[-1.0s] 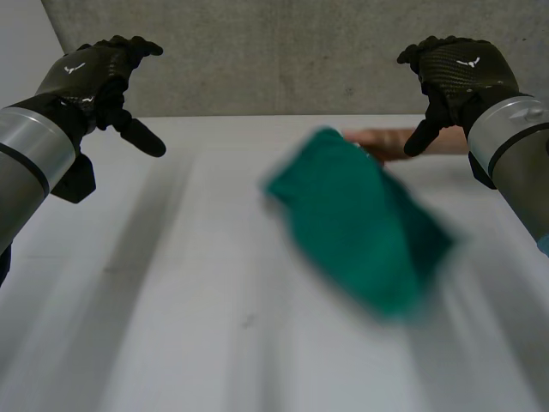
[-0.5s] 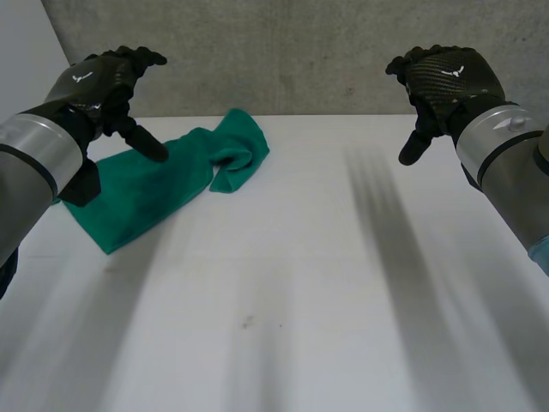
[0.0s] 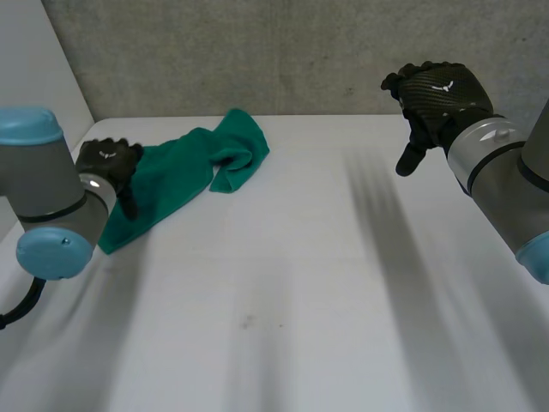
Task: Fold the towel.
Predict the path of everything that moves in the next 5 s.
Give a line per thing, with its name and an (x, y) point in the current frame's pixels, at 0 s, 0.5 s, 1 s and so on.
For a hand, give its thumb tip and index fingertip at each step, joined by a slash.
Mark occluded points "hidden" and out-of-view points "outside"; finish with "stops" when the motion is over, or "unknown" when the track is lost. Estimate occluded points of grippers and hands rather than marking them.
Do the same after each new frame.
green towel: (160, 179) (160, 179) (161, 174) (164, 171) (175, 176) (178, 171) (170, 152) (159, 138) (155, 144) (233, 191) (300, 250)
left robot hand: (133, 215)/(140, 148) (113, 237)/(118, 185) (112, 223)/(115, 192) (115, 193)/(116, 178) (134, 96)/(129, 78) (146, 38)/(137, 19) outside outside outside outside (164, 221)/(166, 206)
right robot hand: (400, 172)/(383, 87) (400, 179)/(382, 97) (399, 179)/(382, 97) (387, 182)/(371, 108) (326, 195)/(318, 159) (281, 208)/(279, 190) (261, 221)/(260, 190) (235, 235)/(237, 196) (225, 223)/(230, 197) (346, 189)/(329, 165) (386, 245)/(363, 221)

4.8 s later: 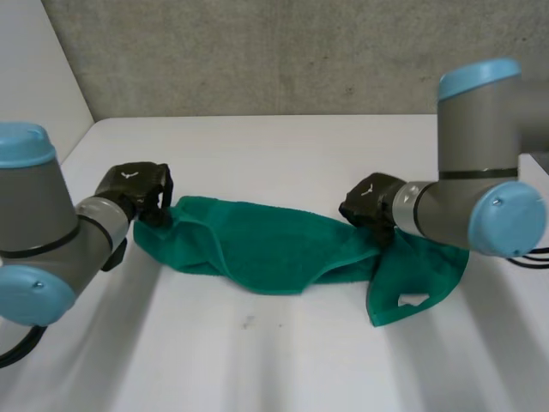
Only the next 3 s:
green towel: (302, 251) (298, 247) (293, 244) (288, 238) (281, 227) (274, 215) (268, 206)
left robot hand: (165, 221)/(166, 206) (163, 221)/(164, 205) (161, 220)/(162, 205) (156, 220)/(157, 205) (140, 225)/(141, 209) (124, 231)/(125, 213) (112, 235)/(112, 216)
right robot hand: (377, 245)/(353, 223) (398, 246)/(377, 218) (419, 248)/(401, 213) (435, 246)/(419, 208) (432, 234)/(417, 203) (429, 222)/(414, 199) (426, 212)/(413, 196)

